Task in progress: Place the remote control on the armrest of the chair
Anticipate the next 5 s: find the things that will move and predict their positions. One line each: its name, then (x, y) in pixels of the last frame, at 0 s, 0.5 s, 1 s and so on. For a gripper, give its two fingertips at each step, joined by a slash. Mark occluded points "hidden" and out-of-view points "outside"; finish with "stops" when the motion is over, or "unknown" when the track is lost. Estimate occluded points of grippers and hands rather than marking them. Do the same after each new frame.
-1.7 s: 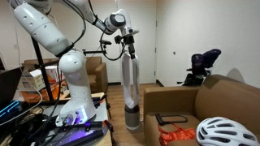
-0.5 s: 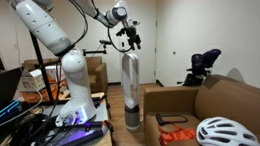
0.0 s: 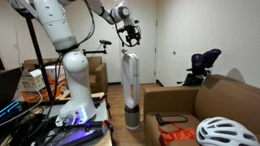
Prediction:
small silver remote control: (130, 54) (130, 54) (130, 54) (130, 54) (130, 54) (130, 54) (130, 54) (130, 54) (131, 52) (134, 48) (139, 45)
gripper: (139, 45)/(132, 46) (138, 45)/(131, 46) (136, 46)/(129, 47) (133, 49)/(127, 50) (133, 50)/(127, 50) (130, 51)/(123, 52) (130, 54)/(124, 54) (130, 54)/(126, 54) (130, 54)/(127, 54) (135, 46)/(133, 46) (136, 46)/(134, 46)

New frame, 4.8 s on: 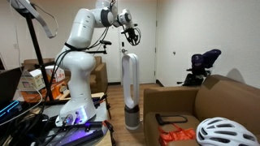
small silver remote control: (136, 44) (143, 47) (150, 50) (151, 58) (153, 60) (158, 65) (161, 71) (161, 76) (160, 83) (159, 85) (160, 87)
gripper: (136, 45)/(134, 45) (138, 47)/(136, 47) (150, 51)/(148, 51) (151, 59)/(149, 59) (152, 60)/(150, 60) (160, 66)/(159, 66) (159, 70)/(159, 69) (159, 78)/(159, 77) (158, 84)/(157, 83) (157, 86)/(156, 84) (158, 87)/(157, 86)

